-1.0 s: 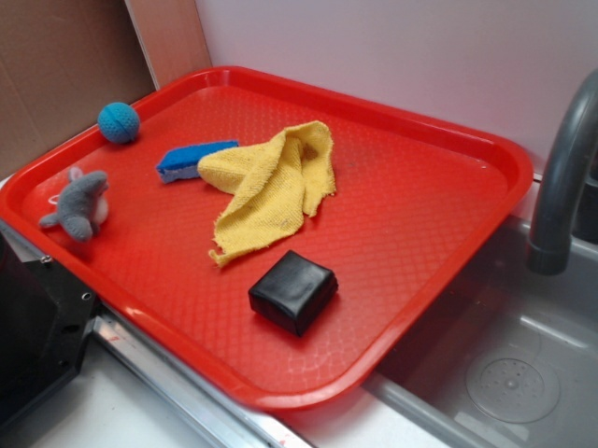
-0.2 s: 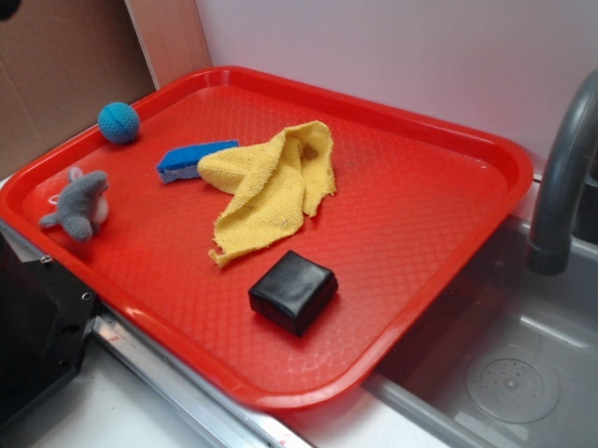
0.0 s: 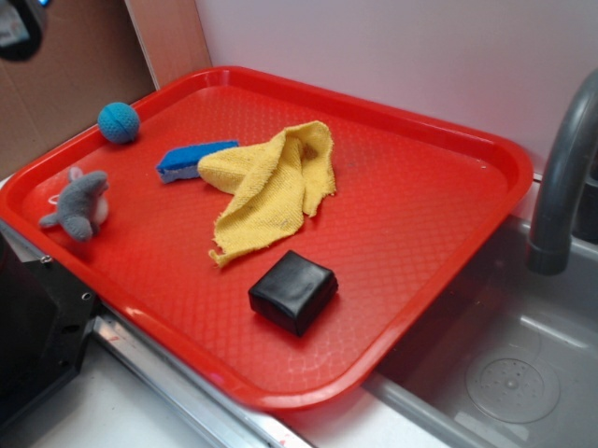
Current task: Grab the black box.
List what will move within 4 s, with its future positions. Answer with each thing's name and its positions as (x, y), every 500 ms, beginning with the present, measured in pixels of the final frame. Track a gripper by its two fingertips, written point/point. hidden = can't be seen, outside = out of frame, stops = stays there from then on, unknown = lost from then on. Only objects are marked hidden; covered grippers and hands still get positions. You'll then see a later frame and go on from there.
black box: (293, 292) (293, 292) (293, 292) (293, 292) (293, 292) (293, 292) (293, 292) (294, 299) (261, 210)
robot's right gripper: (61, 10)/(58, 44) (189, 78)/(145, 134) (270, 145)/(222, 208) (301, 196)/(253, 256) (323, 247)/(270, 304) (331, 270)/(275, 325) (330, 277)/(278, 337) (322, 283)/(280, 344) (283, 197)/(263, 251)

